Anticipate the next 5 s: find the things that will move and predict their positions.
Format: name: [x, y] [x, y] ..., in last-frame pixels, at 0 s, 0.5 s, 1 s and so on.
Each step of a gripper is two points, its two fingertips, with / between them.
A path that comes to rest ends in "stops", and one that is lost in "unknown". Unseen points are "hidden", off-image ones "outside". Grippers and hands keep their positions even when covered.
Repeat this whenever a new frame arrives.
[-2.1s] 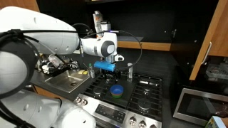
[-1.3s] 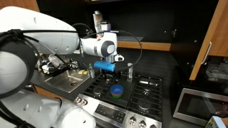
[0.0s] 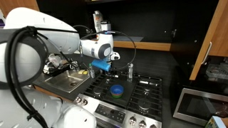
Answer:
gripper: [112, 78]/[104, 74] [111, 80]/[103, 77] [111, 81]/[103, 78] [112, 84]/[104, 81] [112, 85]/[104, 82] [108, 84]/[100, 82] [112, 85]/[104, 82] [115, 85]/[107, 82] [114, 86]/[110, 84] [113, 87]/[113, 86] [113, 87]/[113, 87]

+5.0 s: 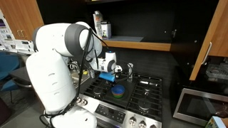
blue plastic bowl: [118, 90] [117, 89] [117, 88] [116, 86] [114, 84] [113, 80] [112, 75] [111, 67] [110, 60] [111, 54] [111, 51]
gripper: [113, 87]/[113, 87] [112, 85]/[112, 85] [112, 83]/[111, 83] [111, 82]/[111, 82] [108, 80]/[108, 80] [107, 76]/[107, 76] [105, 73]/[105, 73] [104, 66]/[104, 66] [103, 59]/[103, 60] [104, 52]/[104, 52] [104, 51]/[104, 51]

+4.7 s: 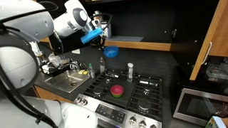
blue plastic bowl: [111, 52] [112, 50] [112, 40] [113, 30] [118, 29] [122, 32] [123, 33] [124, 36] [124, 36] [124, 35] [125, 33]
gripper: [104, 51]/[104, 51] [104, 51]/[104, 51] [106, 40]/[106, 40] [105, 29]/[105, 29] [112, 29]/[112, 29] [116, 31]/[116, 31] [118, 32]/[117, 33] [118, 34]/[118, 34] [118, 36]/[118, 36] [118, 36]/[118, 36] [119, 32]/[119, 32]

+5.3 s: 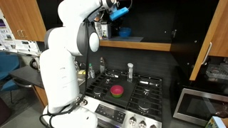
blue plastic bowl: [125, 32] [124, 34] [124, 36] stops
gripper: [119, 31]/[119, 31] [121, 31]/[118, 33] [122, 30]/[117, 33] [122, 31]/[117, 33] [124, 33]/[116, 37] [125, 35]/[117, 39] [125, 35]/[117, 39] [126, 34]/[117, 39] [125, 28]/[117, 32] [125, 35]/[115, 39] [124, 49]/[115, 52]

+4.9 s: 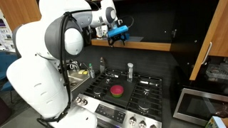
gripper: [124, 45]/[114, 49] [126, 58]/[116, 61] [126, 69]/[117, 70] [126, 71]/[116, 72] [126, 71]/[116, 72] [122, 76]/[113, 76] [116, 84]/[107, 83] [113, 87]/[104, 86] [114, 86]/[105, 85] [115, 86]/[106, 85] [115, 87]/[107, 86]

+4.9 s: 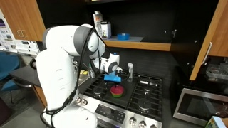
gripper: [115, 87]/[107, 86] [114, 88]/[110, 87] [114, 87]/[110, 86] [115, 86]/[109, 85] [114, 85]/[112, 85] [116, 85]/[111, 85] [117, 85]/[110, 84] [116, 86]/[110, 85] [113, 86]/[113, 86] [113, 85]/[113, 85] [112, 83]/[112, 83]

